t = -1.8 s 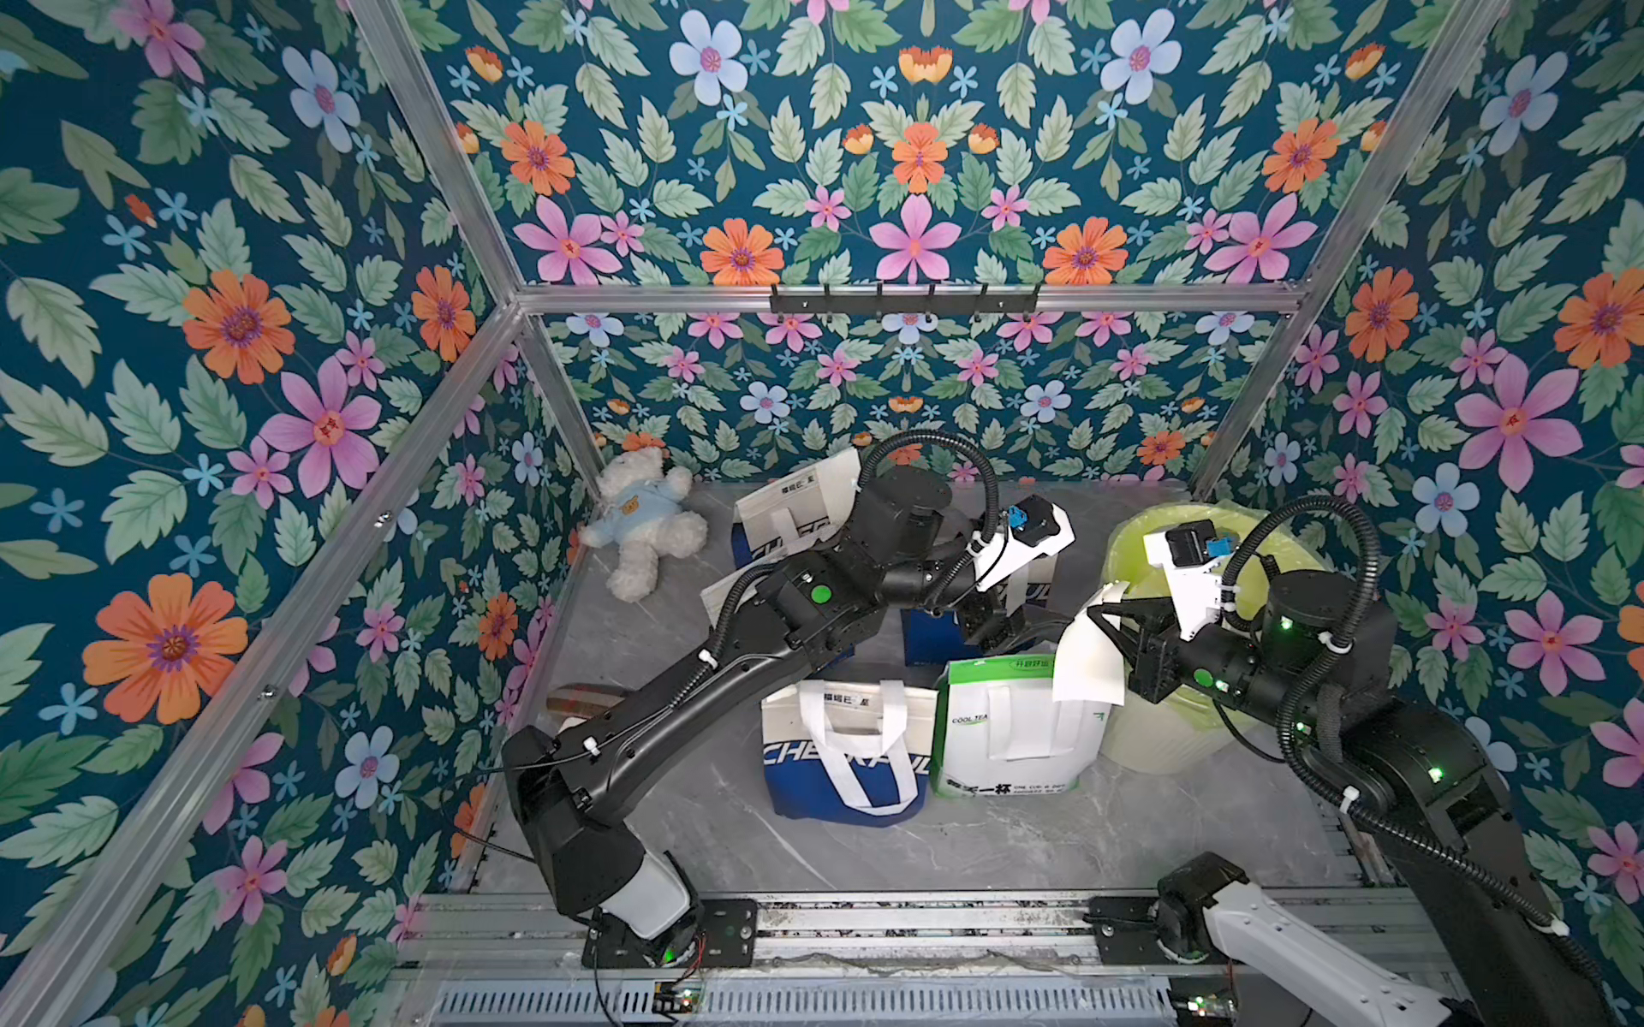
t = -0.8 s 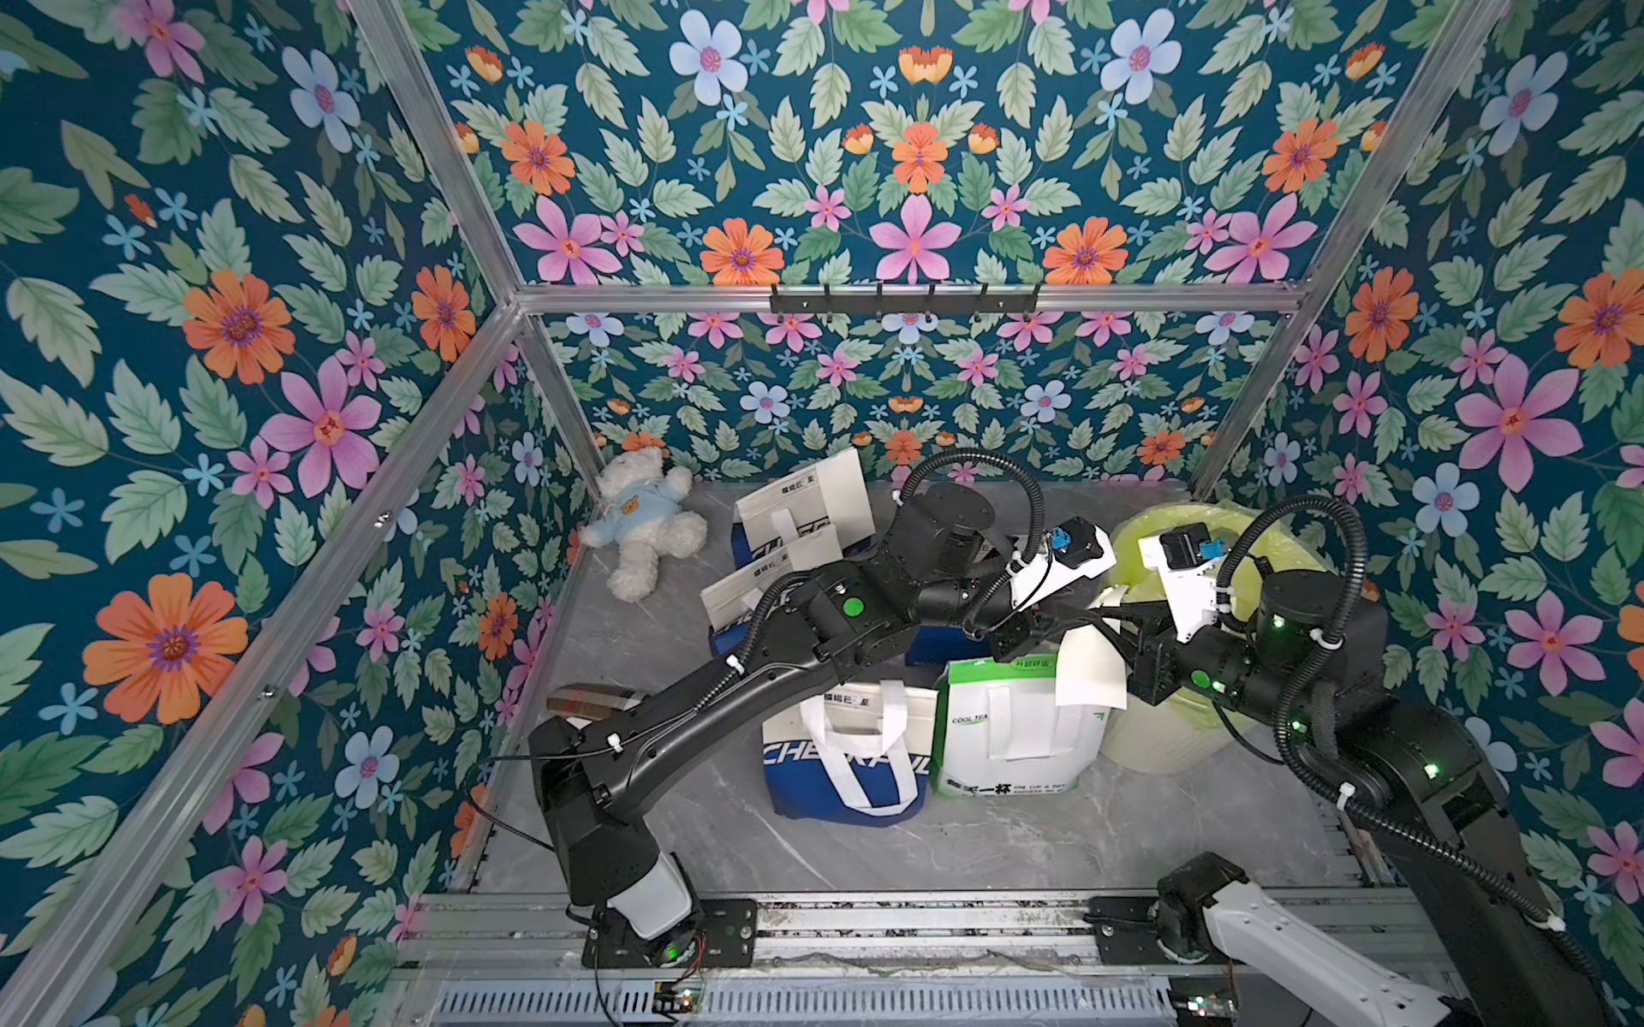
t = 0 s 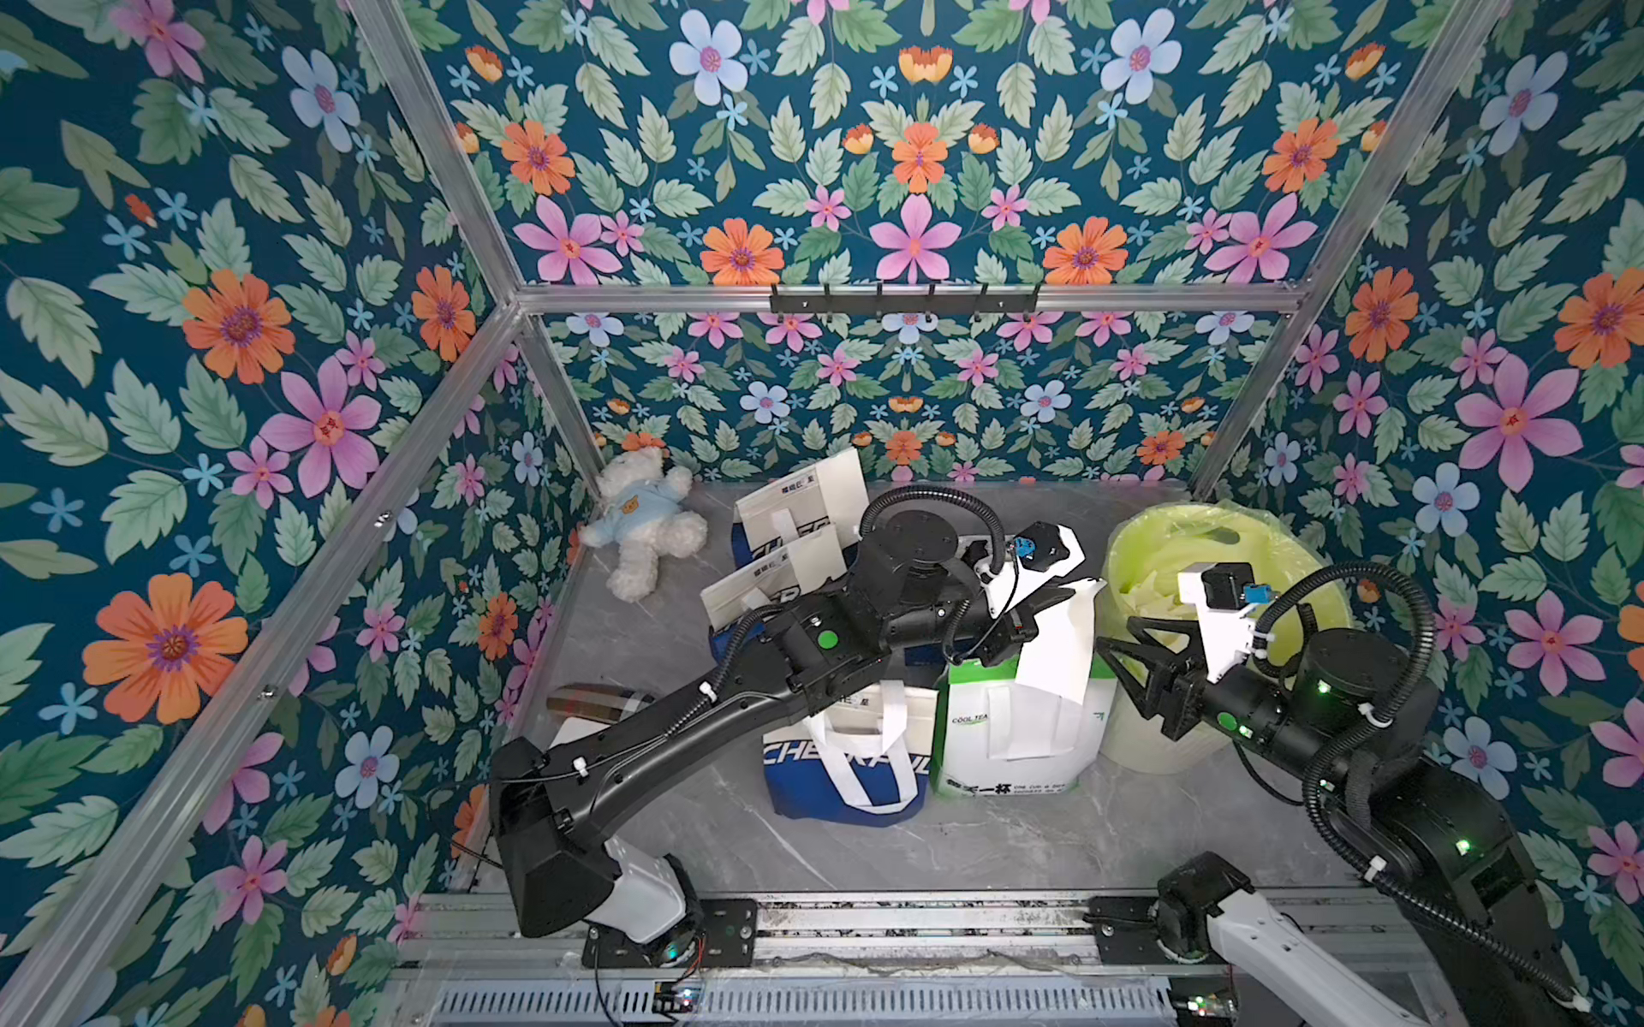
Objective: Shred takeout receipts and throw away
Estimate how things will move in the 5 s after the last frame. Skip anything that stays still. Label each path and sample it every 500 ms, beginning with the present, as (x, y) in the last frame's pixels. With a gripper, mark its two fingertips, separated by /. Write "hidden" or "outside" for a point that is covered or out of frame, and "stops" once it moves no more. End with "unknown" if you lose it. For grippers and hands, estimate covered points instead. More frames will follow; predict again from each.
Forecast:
white paper receipt: (1058, 639) (1061, 638) (1063, 637) (1065, 646) (1072, 654) (1074, 659) (1077, 657) (1078, 653) (1074, 646) (1074, 638) (1146, 651)
robot's left gripper: (1074, 594)/(1074, 594) (1070, 594)/(1070, 595) (1073, 601)/(1073, 601) (1077, 607)/(1077, 607) (1072, 588)/(1088, 626) (1092, 609)/(1093, 609) (1094, 596)/(1094, 596) (1088, 598)/(1088, 598) (1077, 578)/(1077, 578) (1069, 545)/(1069, 546) (1069, 520)/(1069, 520)
robot's right gripper: (1094, 641)/(1123, 623) (1077, 597)/(1085, 592) (1081, 604)/(1098, 596) (1077, 599)/(1079, 597) (1085, 605)/(1086, 605) (1092, 603)/(1093, 602) (1093, 604)/(1094, 603) (1097, 609)/(1098, 608) (1096, 617)/(1097, 616) (1108, 613)/(1109, 612) (1191, 601)/(1193, 601)

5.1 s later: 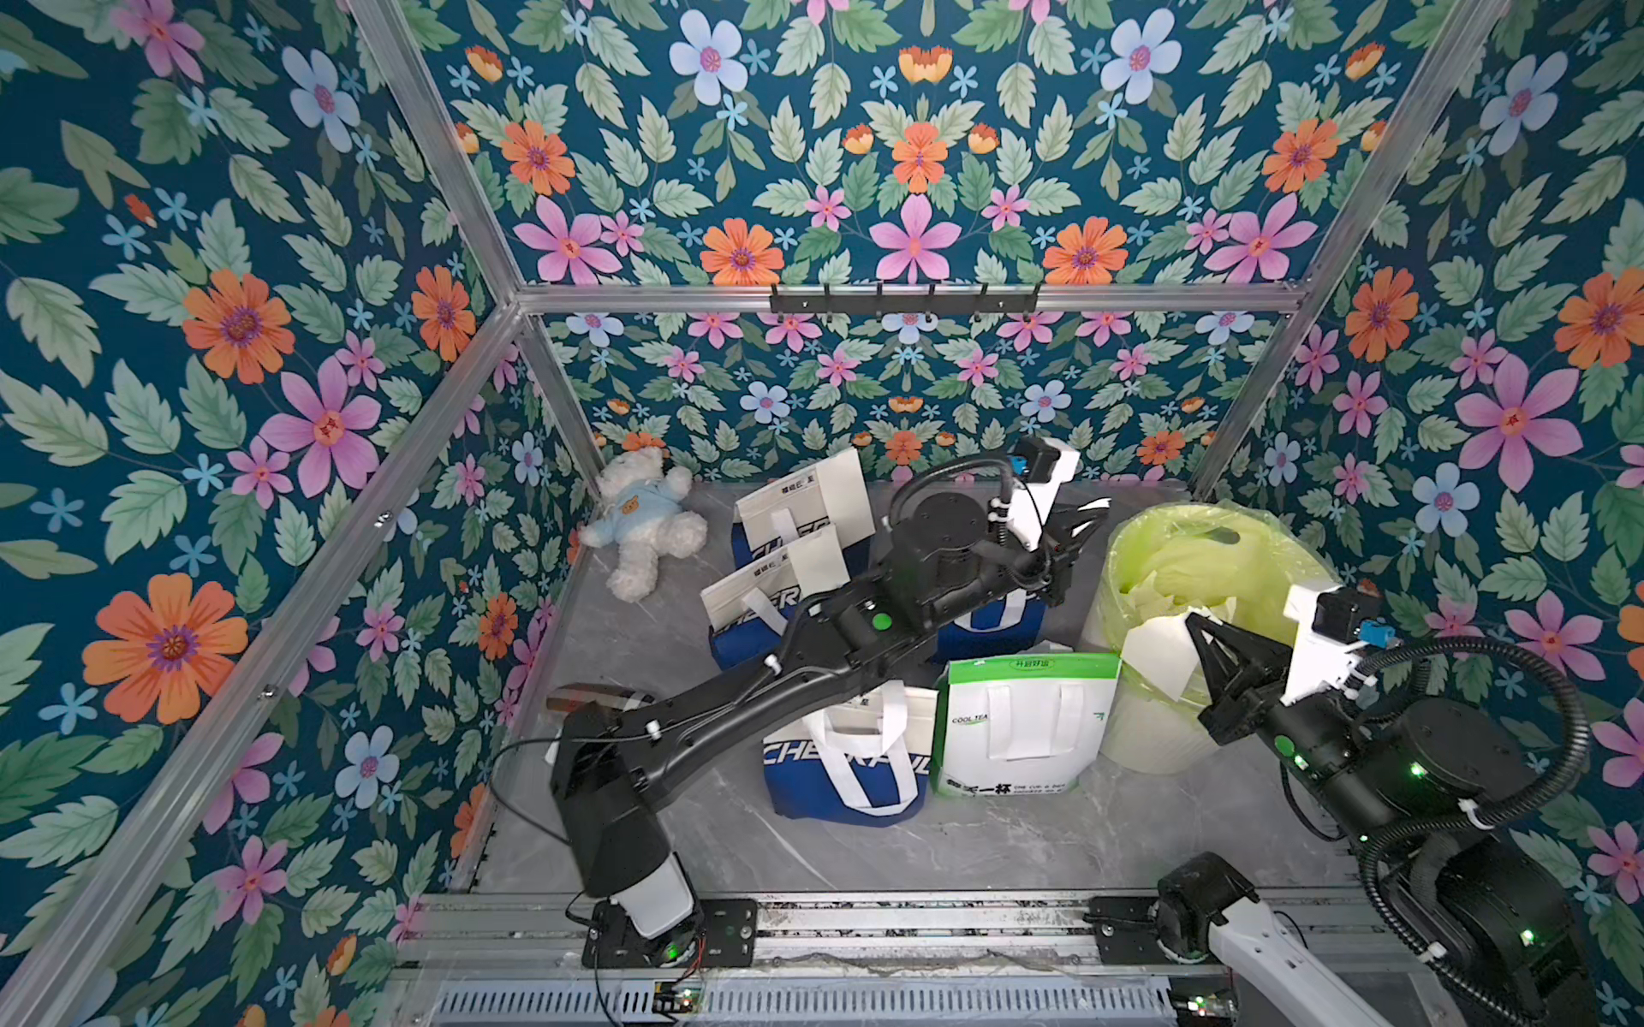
white paper receipt: (1164, 655) (1148, 752) (1223, 703) (1156, 648) (1080, 624) (1065, 629) (1069, 620) (1068, 607) (1054, 618) (1056, 635) (1055, 635)
robot's left gripper: (1105, 513)/(1106, 513) (1197, 546)/(1241, 581) (1176, 534)/(1230, 588) (1115, 558)/(1147, 646) (1071, 591)/(1086, 660) (1042, 564)/(1052, 608) (1061, 595)/(1062, 604) (1065, 580)/(1065, 581) (1049, 597)/(1049, 597) (1056, 612)/(1056, 612) (1061, 625)/(1061, 625)
robot's right gripper: (1185, 616)/(1186, 615) (1179, 707)/(1180, 706) (1258, 663)/(1259, 662) (1174, 599)/(1175, 599) (1097, 573)/(1098, 572) (1083, 578)/(1083, 578) (1107, 562)/(1108, 561) (1097, 574)/(1116, 560) (1067, 622)/(1089, 597) (1067, 611)/(1076, 600) (1064, 600)/(1065, 598)

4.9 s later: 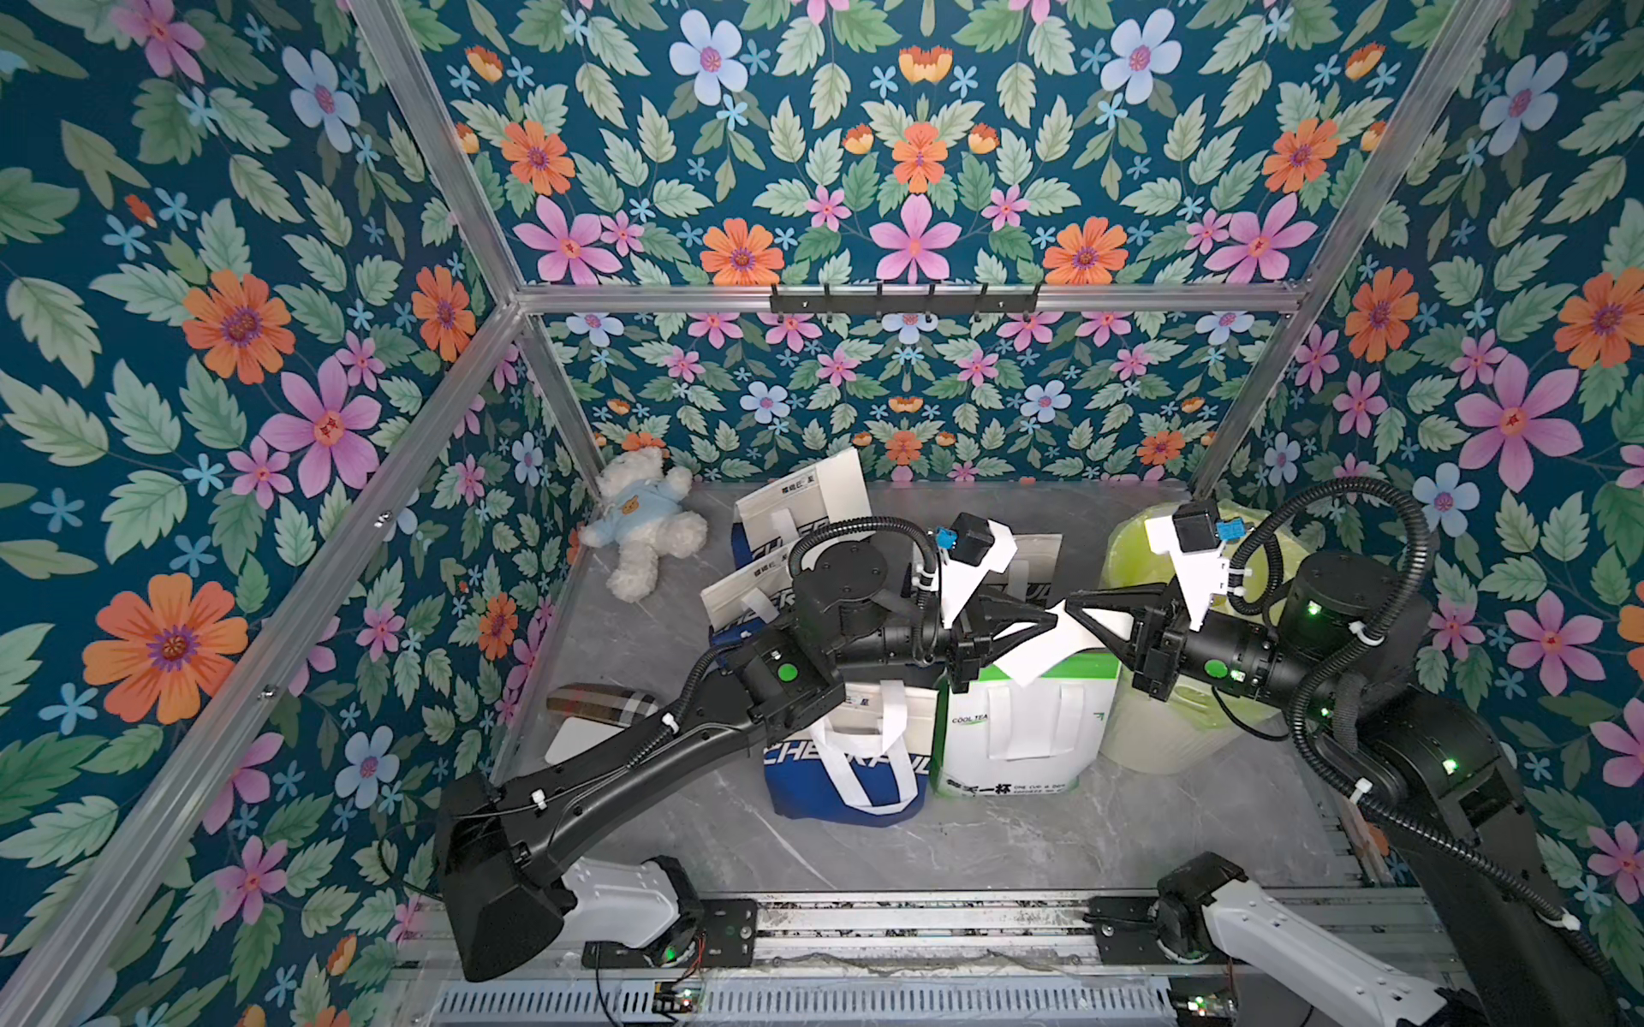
white paper receipt: (1056, 639) (1054, 620) (1052, 600) (1051, 580) (1082, 596) (1104, 619) (1105, 635) (1097, 641) (1098, 644) stops
robot's left gripper: (1057, 620)/(1057, 620) (1053, 641)/(1053, 642) (1066, 623)/(1066, 624) (1045, 570)/(1046, 571) (1090, 582)/(1090, 582) (1110, 601)/(1110, 602) (1107, 621)/(1107, 622) (1111, 616)/(1111, 616) (1114, 615)/(1114, 615) (1123, 620)/(1123, 621) (1109, 619)/(1116, 633)
robot's right gripper: (1065, 602)/(1068, 599) (1066, 597)/(1067, 596) (1095, 594)/(1097, 594) (1198, 591)/(1200, 592) (1173, 602)/(1220, 629) (1155, 578)/(1185, 582) (1133, 596)/(1136, 588) (1124, 616)/(1124, 611) (1124, 614)/(1126, 611) (1124, 614)/(1127, 610) (1141, 602)/(1142, 602)

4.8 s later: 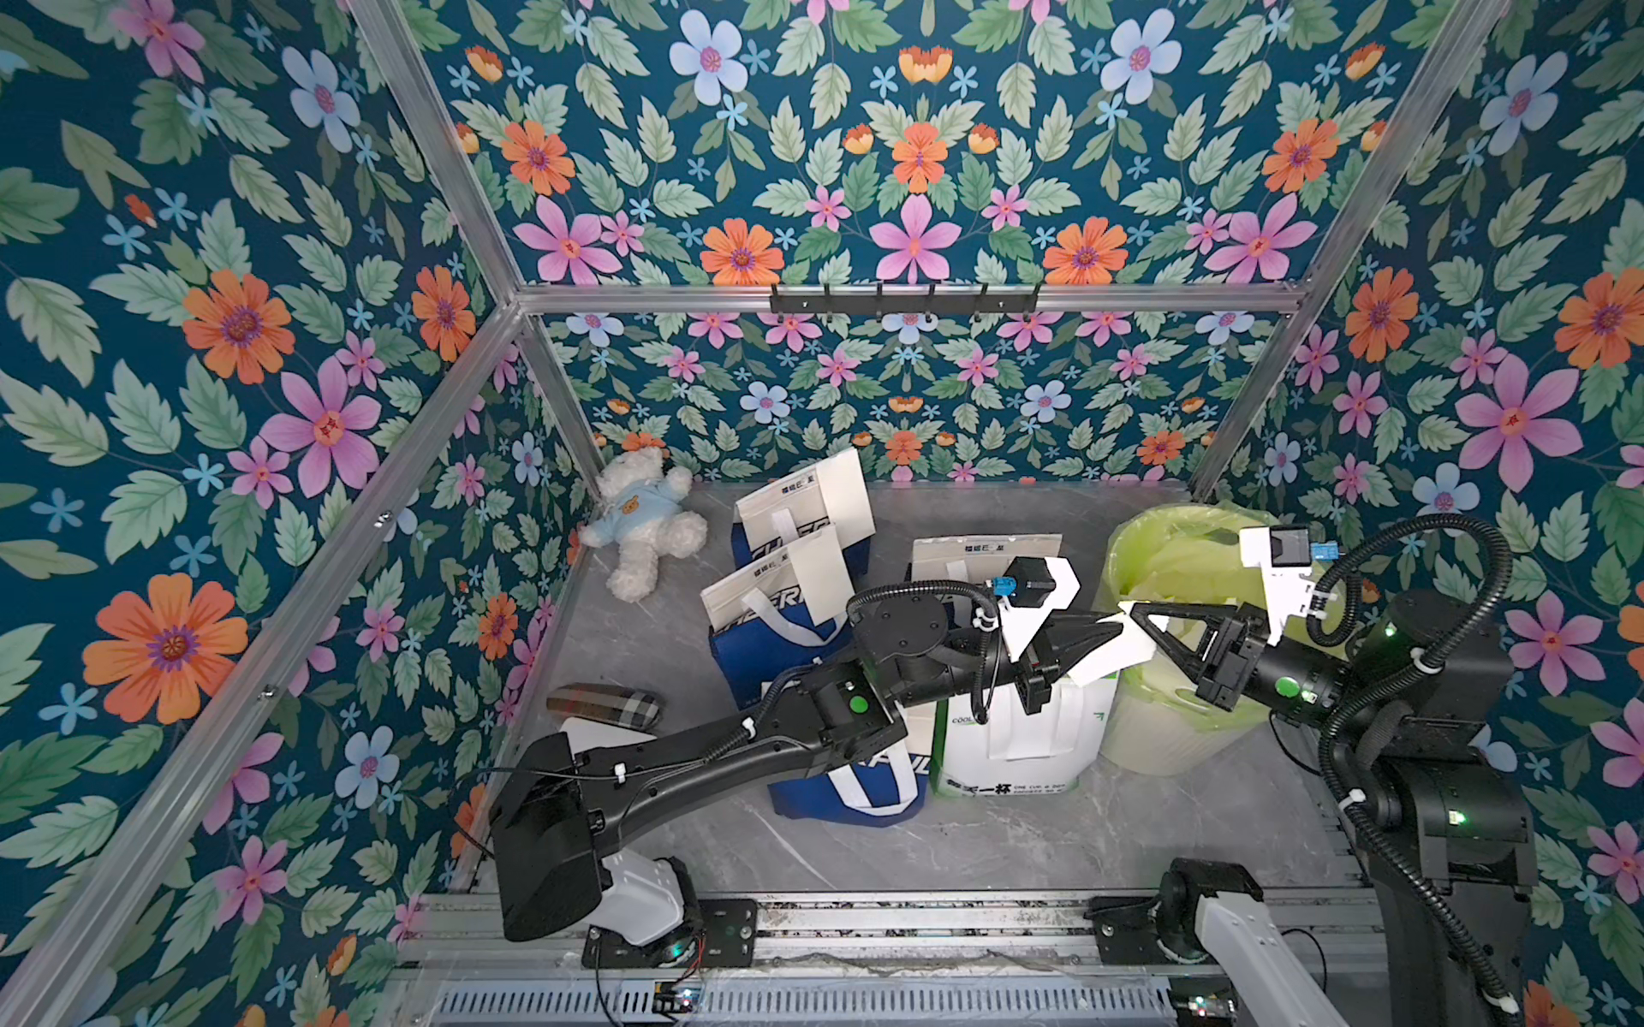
white paper receipt: (1107, 650) (1110, 651) (1110, 647) (1119, 630) (1120, 617) (1110, 620) (1107, 622) (1102, 615) (1141, 593) (1171, 589) (1176, 604)
robot's left gripper: (1117, 618)/(1121, 626) (1110, 610)/(1123, 635) (1117, 616)/(1119, 619) (1095, 588)/(1096, 590) (1068, 541)/(1097, 623) (1091, 567)/(1077, 607) (1117, 584)/(1112, 623) (1112, 601)/(1112, 601) (1126, 561)/(1126, 562) (1205, 558)/(1211, 566) (1180, 557)/(1222, 621)
robot's right gripper: (1133, 606)/(1134, 605) (1140, 601)/(1141, 601) (1136, 609)/(1136, 609) (1146, 610)/(1147, 610) (1156, 590)/(1157, 590) (1142, 592)/(1143, 592) (1141, 593)/(1142, 593) (1156, 592)/(1156, 592) (1220, 620)/(1235, 629) (1286, 617)/(1344, 651) (1228, 595)/(1279, 626)

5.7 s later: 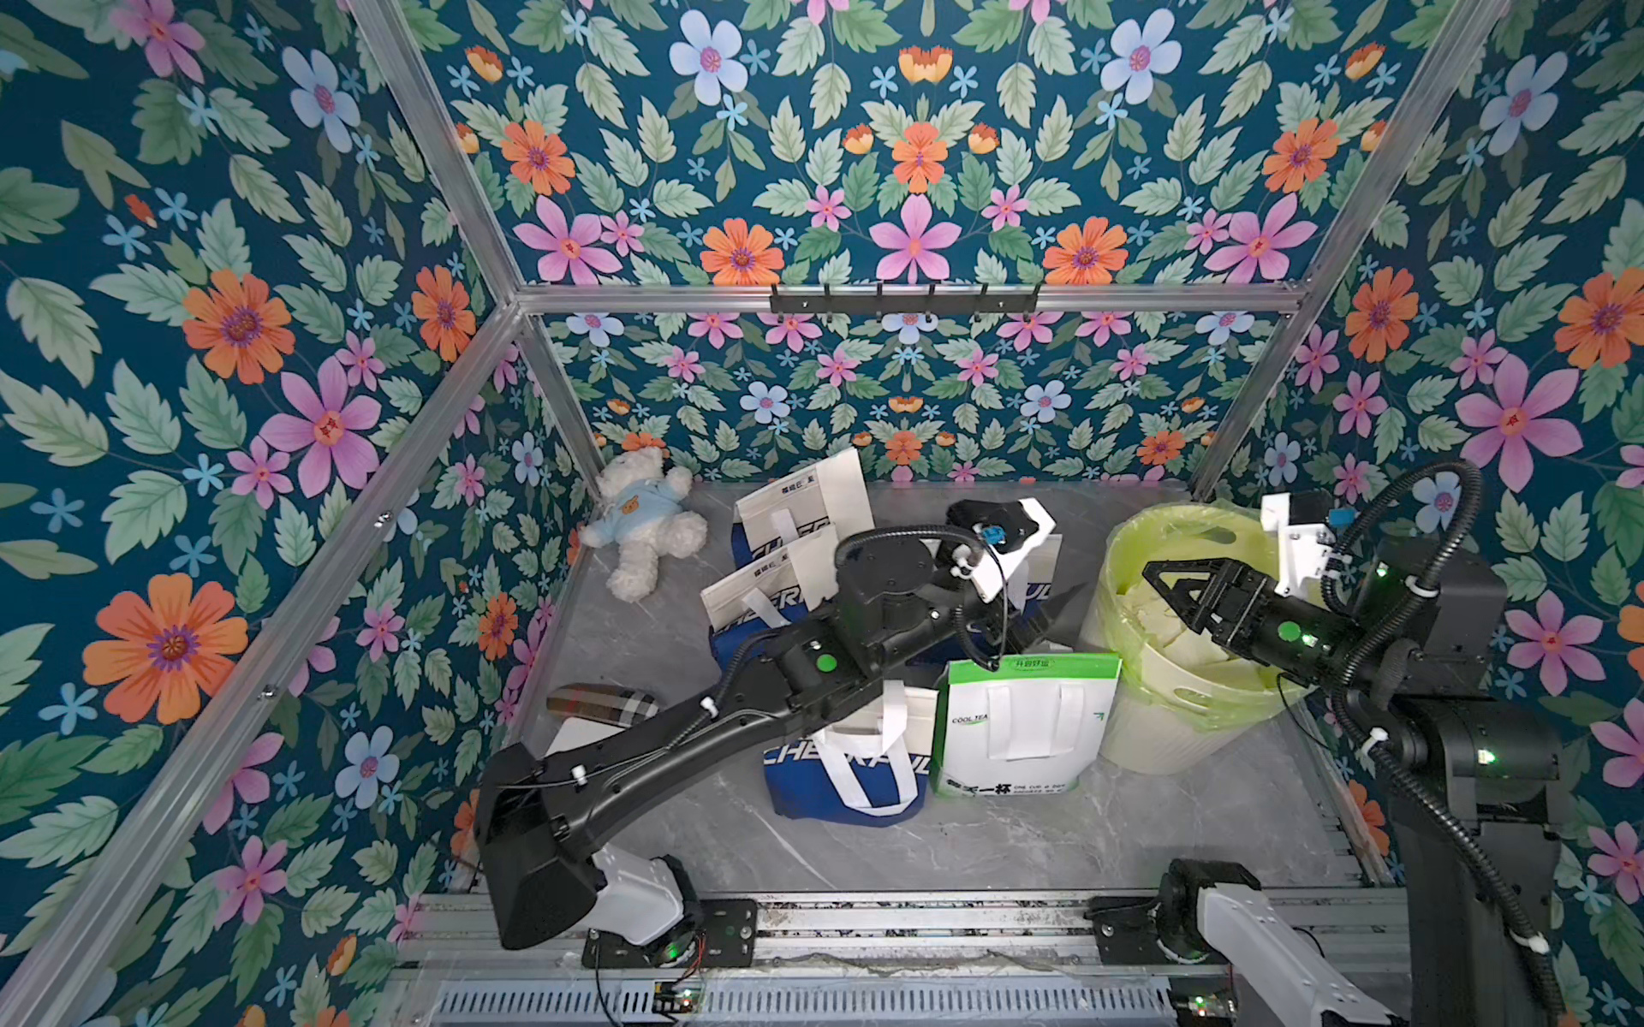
white paper receipt: (819, 573) hidden (819, 573) (821, 574) (824, 579) (825, 575) (835, 577) (848, 572) (861, 562) (853, 567) (836, 585)
blue and white tote bag: (776, 626) (776, 626) (776, 626) (776, 626) (776, 628) (778, 632) (780, 632) (795, 615) (813, 603) (812, 606) (792, 614)
robot's left gripper: (1024, 508)/(1082, 580) (831, 506)/(887, 549) (750, 540)/(805, 570) (761, 570)/(791, 589) (763, 599)/(765, 601) (771, 603)/(772, 604) (774, 603)/(776, 604) (773, 603)/(774, 603) (774, 587)/(776, 588) (762, 587)/(763, 588) (763, 596)/(765, 597)
robot's right gripper: (1147, 567)/(1174, 583) (986, 560)/(1011, 562) (869, 531)/(896, 528) (827, 539)/(851, 531) (825, 566)/(855, 552) (795, 578)/(834, 551) (800, 571)/(837, 549) (831, 557)/(832, 556) (850, 530)/(852, 530) (836, 551)/(837, 550) (807, 571)/(819, 566)

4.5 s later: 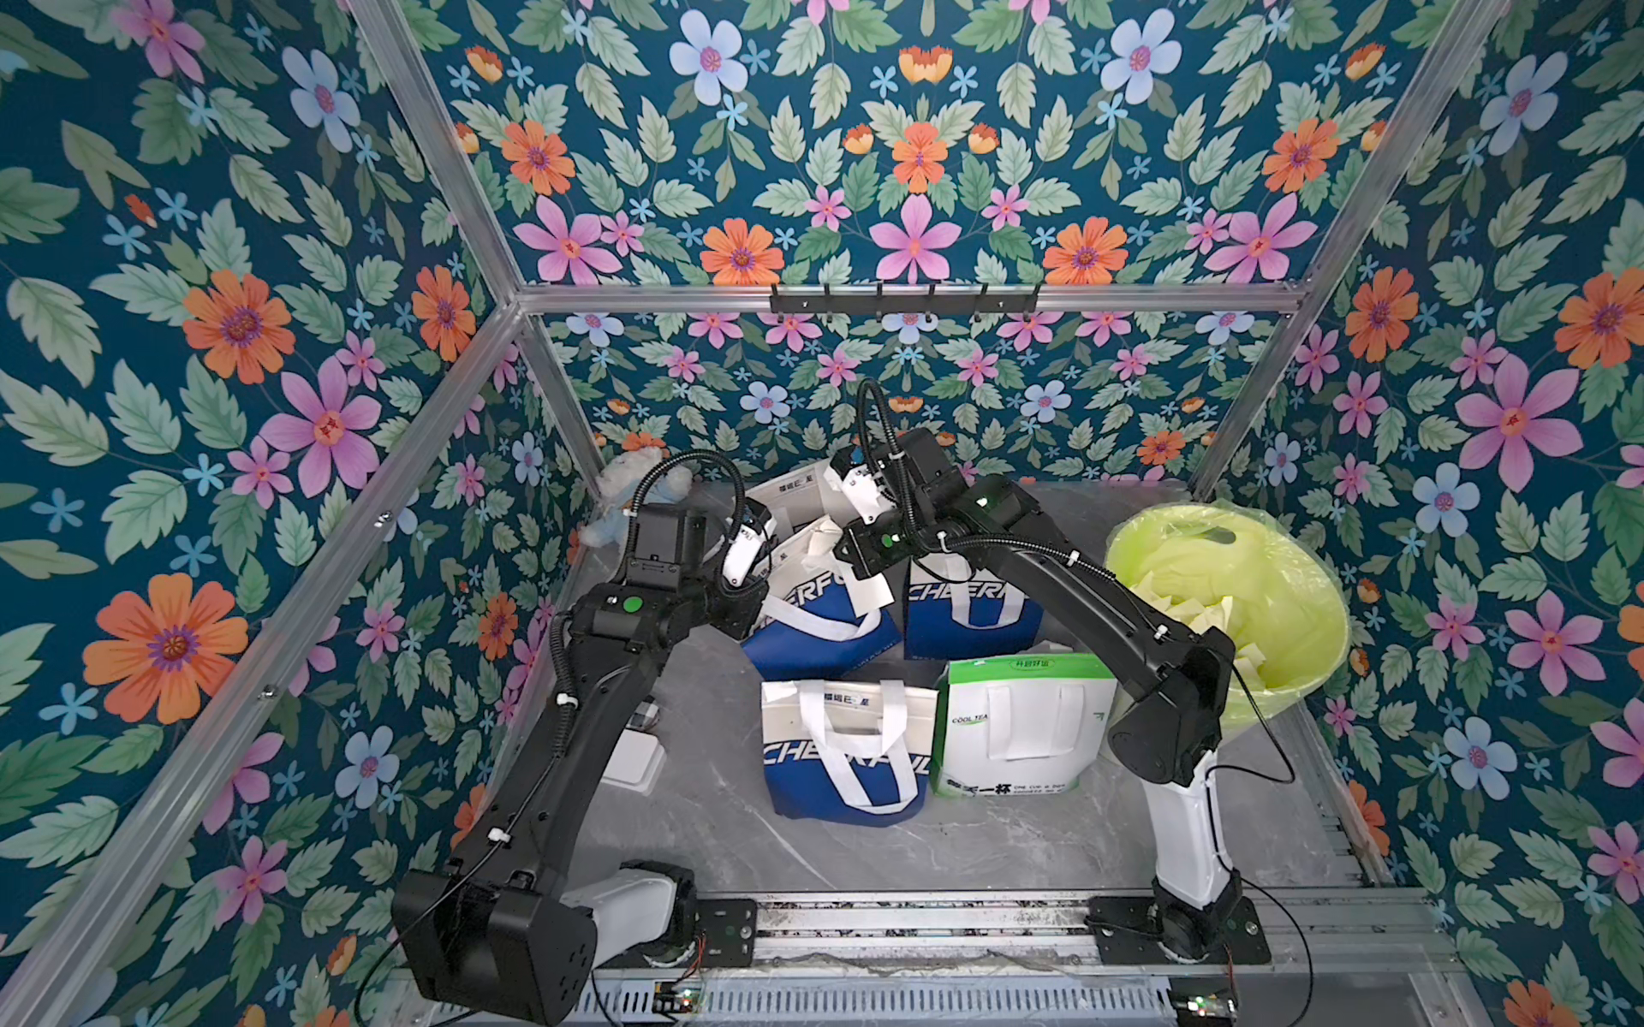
white paper receipt: (853, 567) (836, 585) (853, 582) (864, 580) (855, 589) (843, 600) (819, 596) (828, 588) (860, 550) (934, 569) (961, 626)
blue and white tote bag: (812, 606) (792, 614) (807, 610) (816, 606) (800, 615) (780, 627) (760, 637) stops
robot's left gripper: (762, 587)/(763, 588) (763, 596)/(765, 597) (767, 596)/(768, 597) (766, 586)/(767, 587) (747, 582)/(749, 583) (735, 601)/(737, 602) (735, 602)/(737, 603) (736, 602)/(737, 603) (709, 583)/(757, 605) (799, 527)/(838, 583) (960, 561)/(967, 617)
robot's right gripper: (836, 551)/(837, 550) (807, 571)/(819, 566) (834, 559)/(835, 559) (851, 551)/(852, 550) (835, 565)/(836, 565) (816, 594)/(825, 591) (822, 599)/(832, 595) (830, 599)/(831, 598) (859, 545)/(860, 544) (951, 591)/(951, 590) (972, 642)/(972, 641)

